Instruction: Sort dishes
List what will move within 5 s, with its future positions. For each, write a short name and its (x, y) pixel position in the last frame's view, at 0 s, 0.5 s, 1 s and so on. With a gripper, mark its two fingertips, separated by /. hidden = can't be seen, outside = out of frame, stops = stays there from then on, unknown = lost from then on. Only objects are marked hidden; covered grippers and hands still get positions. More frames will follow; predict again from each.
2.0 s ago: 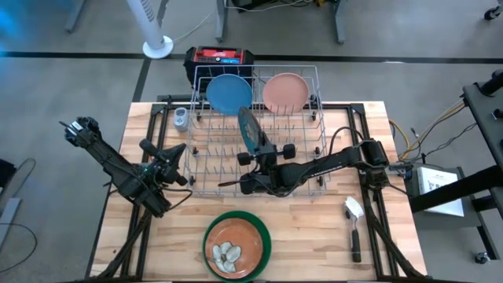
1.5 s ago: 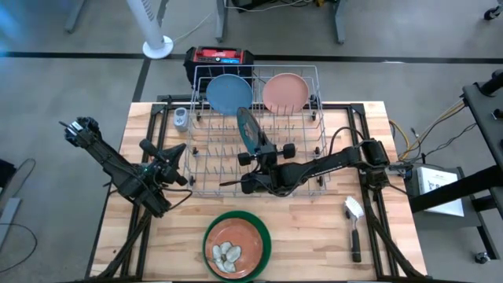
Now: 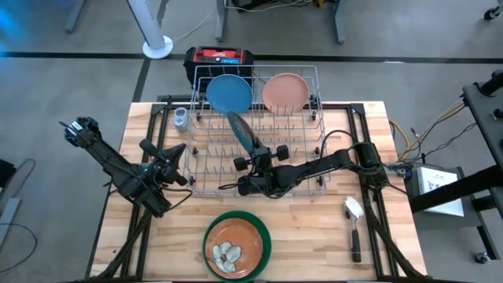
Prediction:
robot's right gripper: (254, 142)/(255, 141) (254, 144)/(255, 143) (254, 144)/(254, 144) (249, 149)/(254, 147) (248, 149)/(255, 146) (246, 150)/(255, 147) (244, 149)/(253, 145) (246, 153)/(255, 149) (258, 159)/(267, 154) (275, 167)/(284, 161) (289, 182)/(296, 173)

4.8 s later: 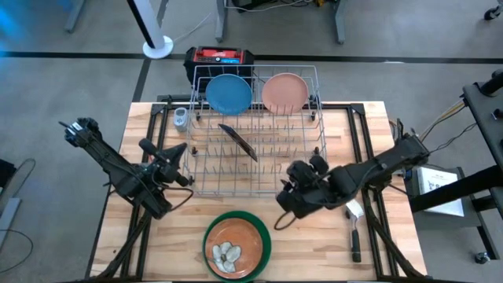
robot's left gripper: (187, 143)/(187, 143) (192, 148)/(192, 148) (194, 172)/(194, 172) (200, 208)/(200, 208) (201, 227)/(201, 227) (209, 248)/(209, 248) (203, 258)/(203, 258) (201, 251)/(201, 251) (199, 245)/(199, 245) (200, 243)/(200, 243) (198, 239)/(198, 239)
robot's right gripper: (281, 179)/(289, 171) (306, 170)/(313, 161) (314, 174)/(319, 165) (294, 214)/(297, 206) (291, 237)/(294, 228) (298, 247)/(301, 238) (300, 255)/(304, 246) (283, 261)/(286, 252) (269, 255)/(273, 247) (258, 254)/(263, 246) (258, 252)/(264, 246)

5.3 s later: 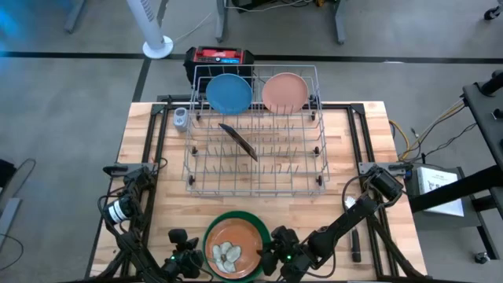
robot's left gripper: (198, 238)/(198, 238) (201, 238)/(201, 238) (202, 236)/(202, 236) (205, 234)/(205, 234) (204, 234)/(204, 234) (204, 234)/(204, 234) (184, 241)/(184, 241) (197, 249)/(197, 249) (200, 251)/(200, 251) (204, 252)/(204, 252) (206, 251)/(206, 251)
robot's right gripper: (257, 251)/(263, 245) (255, 252)/(264, 243) (253, 249)/(263, 241) (253, 248)/(263, 240) (250, 247)/(259, 238) (248, 245)/(256, 236) stops

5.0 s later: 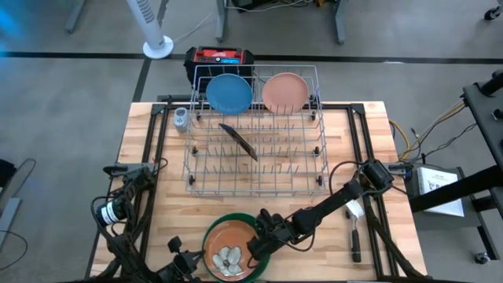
robot's left gripper: (206, 251)/(206, 251) (207, 251)/(207, 251) (207, 251)/(207, 251) (206, 252)/(206, 252) (204, 252)/(204, 252) (197, 248)/(197, 248) (198, 236)/(198, 236) (228, 261)/(228, 261) (218, 241)/(218, 241) (214, 226)/(214, 234) (210, 217)/(212, 231)
robot's right gripper: (247, 244)/(255, 234) (248, 239)/(254, 232) (253, 229)/(253, 229) (251, 228)/(251, 228) (248, 226)/(248, 226) (245, 224)/(245, 224) stops

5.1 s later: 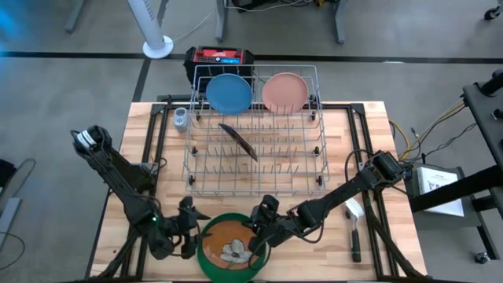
orange flower plate: (233, 245) (232, 243) (232, 240) (232, 235) (231, 231) (233, 225) (233, 222) (233, 224) (233, 225) (236, 225) (245, 210)
green plate: (231, 249) (232, 248) (232, 247) (236, 237) stops
robot's left gripper: (211, 219)/(212, 234) (215, 221)/(217, 235) (217, 227)/(217, 229) (219, 224)/(219, 226) (218, 224)/(218, 226) (219, 218)/(219, 219) (220, 216)/(220, 217) (223, 219)/(223, 220) (223, 216)/(224, 218) (219, 207)/(222, 221) (209, 199)/(213, 216)
robot's right gripper: (242, 222)/(242, 222) (238, 220)/(238, 220) (238, 219)/(238, 219) (244, 218)/(246, 211) (258, 219)/(260, 207) (264, 232)/(266, 219) (258, 236)/(261, 218) (242, 230)/(246, 213) (243, 223)/(244, 221) (245, 226)/(246, 223) (258, 216)/(259, 214)

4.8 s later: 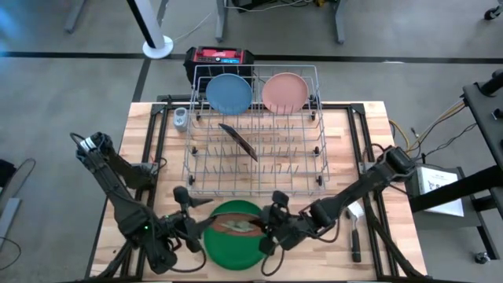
orange flower plate: (238, 224) (255, 189) (272, 154) (276, 137) (285, 129) (275, 135) (272, 135) (270, 137) stops
robot's left gripper: (213, 200)/(217, 216) (204, 205)/(208, 221) (201, 198)/(204, 213) (200, 194)/(202, 206) (193, 182)/(197, 196) (190, 175)/(194, 189) stops
robot's right gripper: (250, 221)/(251, 219) (273, 201)/(275, 199) (289, 160)/(290, 159) (286, 141)/(288, 140) (295, 135)/(297, 135) (286, 142)/(288, 141) (283, 142)/(285, 141) (280, 145)/(282, 144) (280, 146)/(282, 146) stops

